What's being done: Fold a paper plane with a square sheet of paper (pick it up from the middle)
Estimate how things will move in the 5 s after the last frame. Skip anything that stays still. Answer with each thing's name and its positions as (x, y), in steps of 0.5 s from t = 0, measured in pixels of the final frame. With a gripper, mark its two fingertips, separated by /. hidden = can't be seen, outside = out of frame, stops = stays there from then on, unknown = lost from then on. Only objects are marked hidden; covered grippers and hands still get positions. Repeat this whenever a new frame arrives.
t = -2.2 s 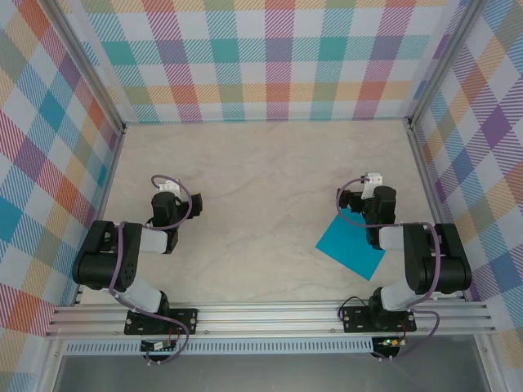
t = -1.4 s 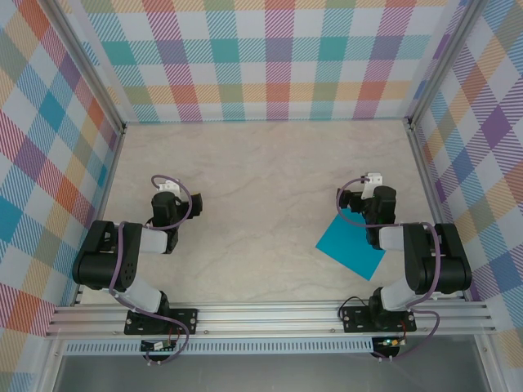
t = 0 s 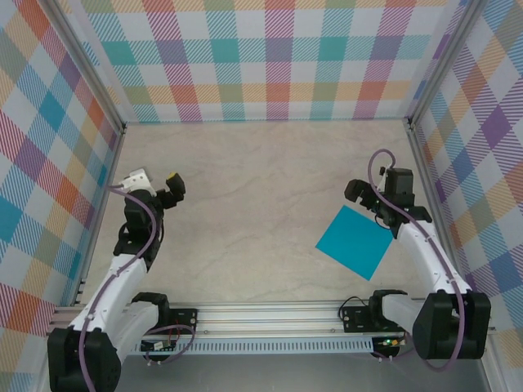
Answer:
blue square paper sheet: (355, 241) (355, 241) (352, 239) (331, 229) (310, 222) (304, 220) (297, 220) (290, 221) stops
robot's left gripper: (144, 185)/(173, 175) (150, 206)/(175, 190) (164, 210)/(188, 196) (169, 212)/(193, 199) (178, 214)/(200, 202) (185, 218)/(207, 206) (186, 219)/(207, 207) (191, 221)/(211, 209) (199, 224)/(220, 212) (203, 226)/(225, 215) (201, 225)/(224, 215)
robot's right gripper: (351, 188)/(377, 199) (338, 198)/(359, 215) (330, 213)/(350, 229) (300, 212)/(321, 221) (277, 209)/(300, 214) (286, 216)/(309, 219) (273, 222)/(293, 220) (279, 217)/(303, 216) (278, 213)/(305, 215) (276, 216)/(303, 218) (277, 218)/(301, 219)

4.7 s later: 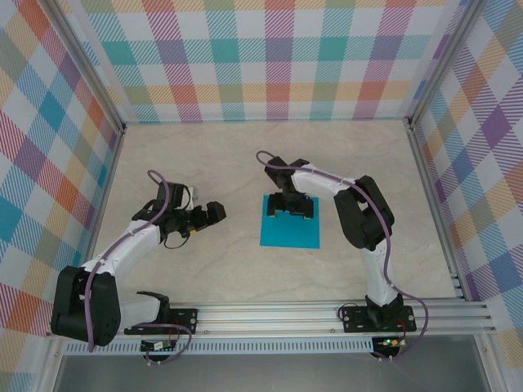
blue square paper sheet: (290, 221) (290, 221) (290, 221) (290, 221) (290, 220) (289, 222) (288, 224) (288, 224) (285, 223) (280, 218) (283, 223)
robot's left gripper: (202, 225)/(224, 215) (201, 225)/(223, 215) (202, 225)/(224, 216) (202, 226)/(224, 216) (202, 225)/(224, 216) (202, 225)/(224, 216) (202, 226)/(225, 217) (202, 227)/(225, 217) (202, 227)/(224, 217) (206, 227)/(228, 218) (226, 228)/(248, 221)
robot's right gripper: (276, 217)/(303, 218) (277, 217)/(300, 218) (277, 218)/(304, 219) (279, 221)/(304, 223) (280, 221)/(301, 223) (275, 220)/(301, 221) (276, 226)/(303, 228) (279, 227)/(299, 227) (281, 222)/(289, 222) (276, 208)/(283, 212) (288, 224)/(297, 231)

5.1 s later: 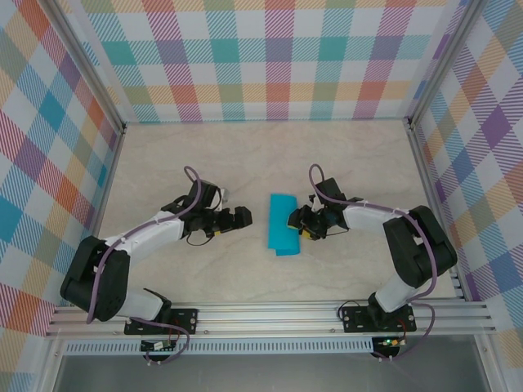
robot's left gripper: (228, 228)/(250, 222) (238, 226)/(260, 220) (238, 224)/(260, 218) (238, 224)/(260, 219) (240, 223)/(261, 218) (255, 222)/(265, 220) (273, 226)/(277, 225) (273, 228)/(276, 228) (267, 213)/(275, 212) (259, 213)/(267, 212) (259, 213)/(266, 212)
robot's right gripper: (289, 226)/(298, 232) (288, 227)/(296, 233) (279, 225)/(285, 231) (287, 226)/(298, 234) (286, 229)/(300, 236) (285, 231)/(300, 236) (285, 230)/(300, 236) (283, 222)/(295, 228) (288, 227)/(298, 231) stops

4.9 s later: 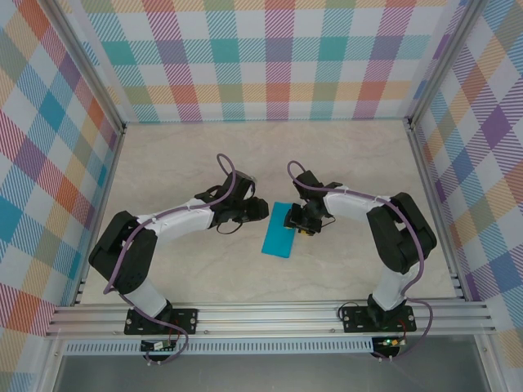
robot's left gripper: (259, 213)/(267, 212) (259, 213)/(267, 212) (259, 213)/(267, 212) (265, 222)/(269, 221) (275, 224)/(275, 224) stops
robot's right gripper: (288, 227)/(299, 231) (288, 227)/(299, 231) (289, 227)/(300, 231) (289, 227)/(300, 231) (289, 227)/(300, 231) (289, 227)/(300, 231) (290, 217)/(301, 222) (286, 231)/(287, 231) (288, 239)/(289, 240) stops

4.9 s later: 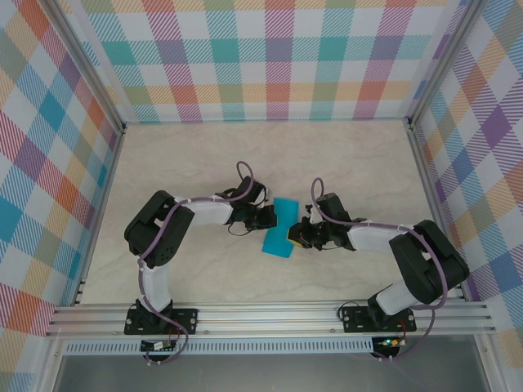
robot's right gripper: (286, 238)/(288, 239) (288, 246)/(289, 247) (286, 250)/(287, 251) (284, 249)/(285, 249) (285, 256)/(287, 256) (285, 255)/(286, 256) (289, 229)/(291, 230) (289, 233)/(290, 234) (289, 222)/(290, 223) (290, 224)/(292, 225) (291, 217)/(292, 218)

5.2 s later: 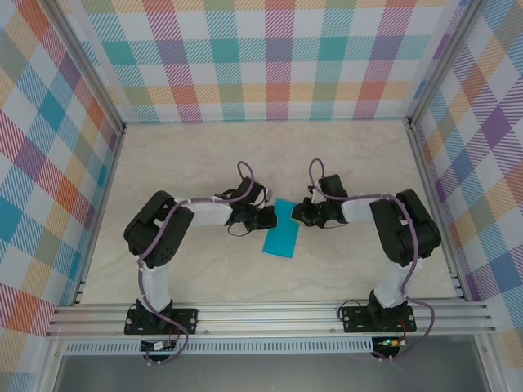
robot's left gripper: (276, 226)/(276, 226) (276, 226)/(276, 226) (276, 226)/(276, 226) (275, 226)/(276, 226) (275, 226)/(275, 226) (275, 226)/(275, 226) (276, 226)/(276, 226) (276, 226)/(276, 226) (275, 226)/(276, 226) (276, 226)/(276, 226) (265, 221)/(270, 220)
robot's right gripper: (291, 217)/(292, 218) (295, 209)/(296, 210) (294, 203)/(296, 204) (295, 205)/(297, 206) (297, 206)/(298, 208) (284, 248)/(286, 249) (286, 254)/(288, 255) (296, 206)/(297, 207) (296, 206)/(297, 207) (296, 205)/(298, 207) (295, 209)/(302, 213)

